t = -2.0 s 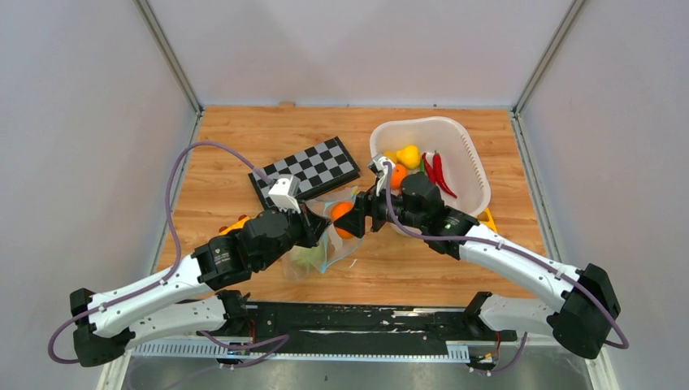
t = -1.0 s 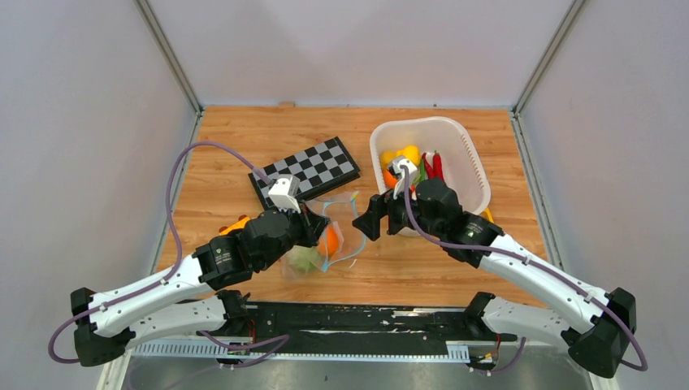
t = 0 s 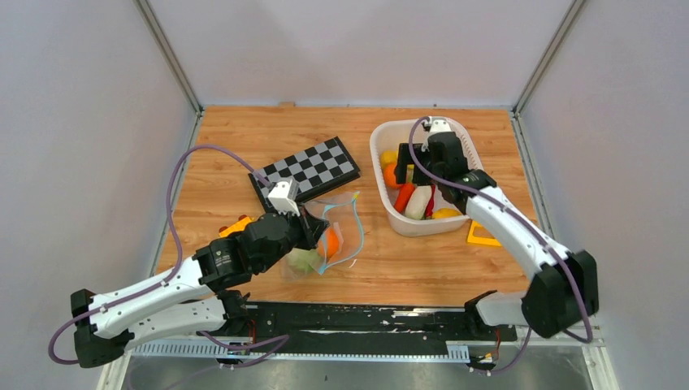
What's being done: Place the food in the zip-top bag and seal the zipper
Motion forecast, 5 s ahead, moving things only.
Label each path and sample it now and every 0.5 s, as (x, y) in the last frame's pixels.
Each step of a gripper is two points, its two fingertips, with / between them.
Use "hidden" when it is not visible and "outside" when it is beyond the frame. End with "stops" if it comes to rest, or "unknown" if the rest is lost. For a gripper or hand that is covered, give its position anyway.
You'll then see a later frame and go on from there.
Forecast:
orange fruit: (395, 176) (395, 176) (397, 178) (410, 183) (412, 177) (399, 183) (375, 207) (357, 227) (349, 224) (338, 217) (328, 213)
robot's right gripper: (395, 172)/(425, 170) (385, 173)/(412, 172) (388, 176)/(409, 174) (406, 182)/(426, 182) (405, 177)/(425, 179) (395, 182)/(410, 180) (373, 217)/(380, 206) (357, 237)/(364, 221) (347, 236)/(360, 218) (330, 232)/(344, 212) (320, 224)/(337, 205)

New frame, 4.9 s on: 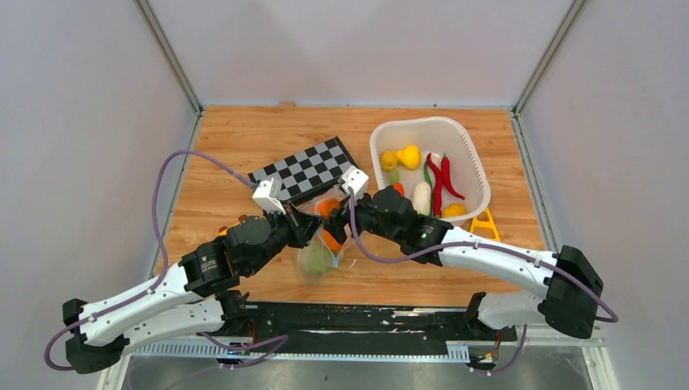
orange fruit: (331, 239) (324, 234) (304, 237) (312, 230) (308, 230) (315, 221) (320, 226) (323, 225) stops
orange fruit: (329, 211) (318, 226) (312, 228) (320, 229) (327, 226) (323, 216) (329, 221) stops
green cabbage: (314, 260) (314, 261) (311, 260) (312, 261) (322, 258) (331, 249) (335, 254) stops
robot's left gripper: (323, 217)/(323, 217) (308, 217)/(308, 217) (296, 217)/(296, 217) (303, 219)/(303, 219) (293, 216)/(293, 216) (301, 217)/(301, 217) (304, 215)/(304, 215) (312, 214)/(312, 214) (318, 214)/(318, 214) stops
robot's right gripper: (321, 223)/(338, 204) (311, 230)/(328, 210) (309, 231)/(323, 212) (332, 211)/(354, 195) (332, 223)/(333, 222) (329, 223)/(329, 222) (338, 213)/(342, 211) (351, 195)/(371, 179) (405, 161)/(430, 163) (403, 151)/(426, 156) (406, 144)/(426, 150)

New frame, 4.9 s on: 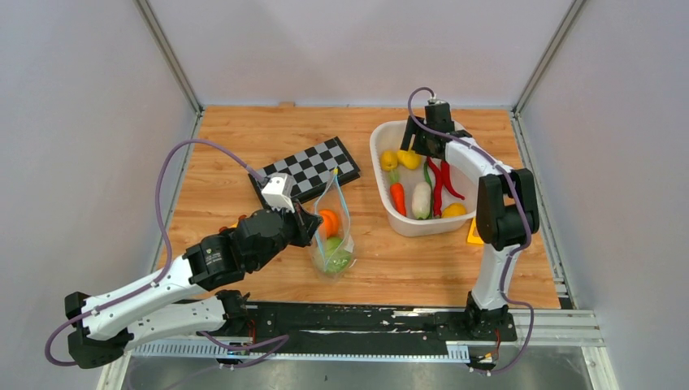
yellow pear: (409, 158) (409, 158) (412, 163) (419, 163) (408, 163) (379, 178) (354, 197) (350, 208) (348, 221) (345, 232) (347, 233)
robot's left gripper: (321, 217)/(321, 217) (323, 218)/(323, 218) (325, 219)/(325, 219) (325, 219)/(325, 219) (328, 219)/(328, 219) (330, 219)/(330, 219) (333, 219)/(333, 219) stops
robot's right gripper: (404, 146)/(426, 151) (404, 152)/(424, 156) (407, 155)/(420, 158) (419, 158)/(432, 161) (416, 159)/(429, 161) (385, 178)/(393, 173) (359, 202)/(362, 191) (355, 213)/(358, 201) (361, 214)/(367, 200) (361, 214)/(370, 197) (366, 209)/(376, 186)

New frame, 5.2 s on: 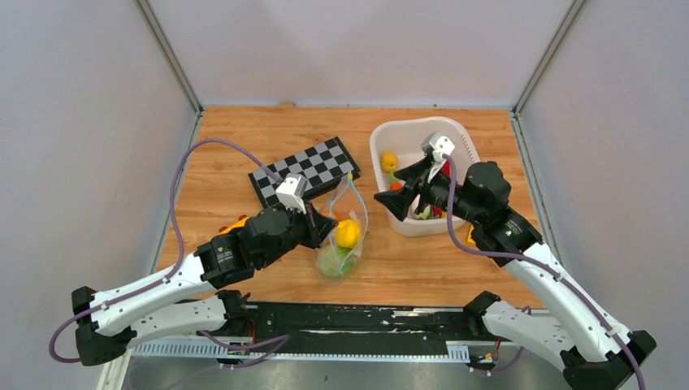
round yellow fruit: (389, 161) (389, 161) (389, 161) (389, 163) (391, 163) (397, 165) (409, 160) (409, 153) (383, 174) (355, 210) (347, 237)
robot's right gripper: (375, 194)/(393, 173) (415, 171)/(442, 169) (391, 164)/(414, 165) (383, 159)/(403, 161) (387, 159)/(400, 160) (396, 164)/(406, 165) (407, 163)/(417, 164) (408, 159)/(417, 159) (388, 181)/(394, 173) (364, 214)/(367, 203) (359, 224)/(363, 208)

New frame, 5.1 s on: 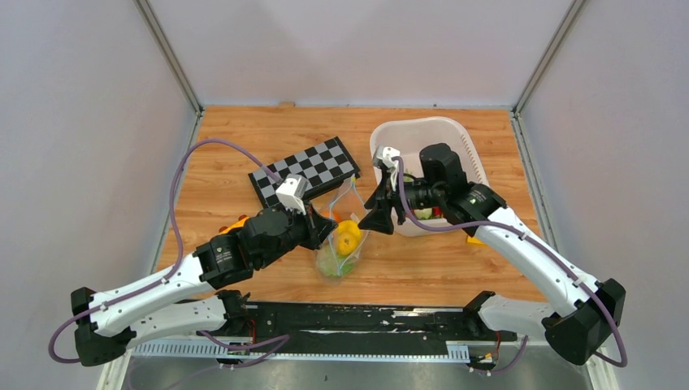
white radish with green leaves: (423, 199) (423, 199) (423, 199) (421, 198) (418, 195) (422, 190) (425, 186) (425, 191) (428, 179) (421, 163) (387, 172)
robot's right gripper: (359, 224)/(364, 206) (382, 182)/(404, 166) (407, 193)/(434, 188) (397, 195)/(421, 189) (398, 191)/(422, 188) (409, 184)/(424, 182) (411, 175)/(428, 175) (409, 185)/(426, 185) (417, 169)/(432, 168) (409, 153)/(422, 149) (373, 168)/(382, 157)

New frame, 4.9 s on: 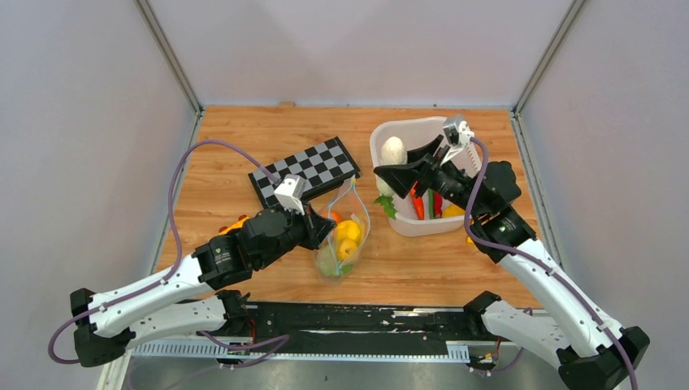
white radish with green leaves: (391, 170) (352, 188) (344, 202) (352, 224) (351, 223) (345, 220) (341, 220) stops
robot's right gripper: (376, 167)/(385, 156) (337, 189)/(344, 176) (329, 203)/(336, 186) (331, 209)/(337, 191) (339, 215)/(343, 205) (334, 226)/(341, 212) (353, 202)/(365, 181) (406, 177)/(428, 173) (403, 177)/(425, 173) (435, 158)/(453, 159) (441, 161)/(454, 163)

